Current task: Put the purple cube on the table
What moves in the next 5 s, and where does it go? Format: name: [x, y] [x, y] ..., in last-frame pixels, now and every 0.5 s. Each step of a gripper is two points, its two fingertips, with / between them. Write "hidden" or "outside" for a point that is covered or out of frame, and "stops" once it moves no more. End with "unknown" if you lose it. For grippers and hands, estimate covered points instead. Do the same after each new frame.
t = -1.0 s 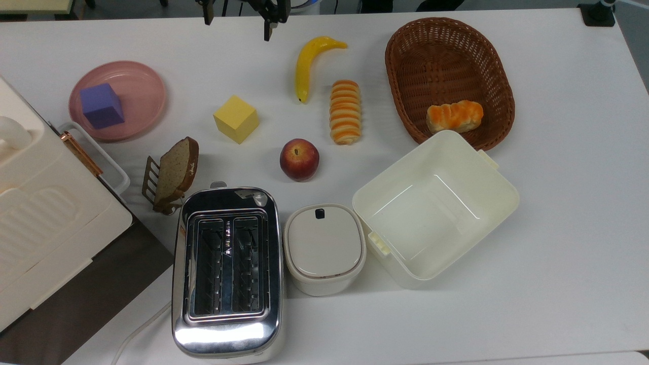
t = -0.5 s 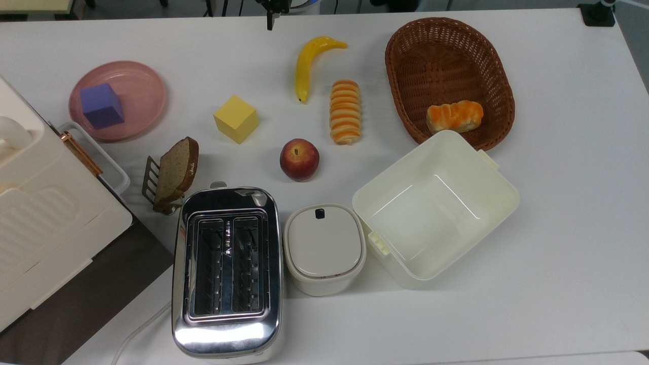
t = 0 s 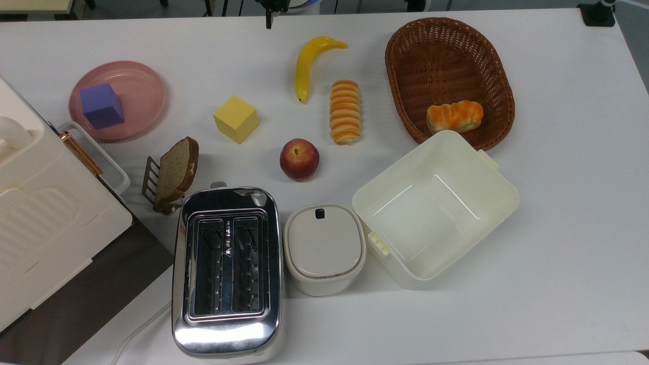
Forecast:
gripper: [213, 11]/[267, 23] outside/[230, 14] [120, 4]/[166, 26] [69, 54]/[108, 77] [58, 50]/[94, 74] [69, 68]/[103, 91] [77, 80]/[112, 101] [78, 82]/[114, 103] [80, 86]/[116, 106] [82, 88]/[118, 107] [89, 93]/[112, 105]

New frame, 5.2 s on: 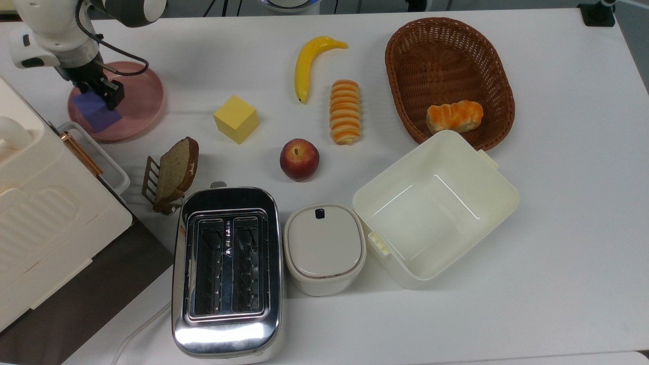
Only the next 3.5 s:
purple cube: [97, 108] [108, 108] [140, 102] [180, 102] [182, 104] [183, 104] [195, 105] [197, 105]
gripper: [89, 93]/[112, 105] [95, 93]/[120, 105] [122, 82]/[150, 92] [172, 86]/[198, 92] [163, 82]/[208, 93] [162, 81]/[209, 93] [192, 46]/[243, 63] [216, 29]/[270, 42]

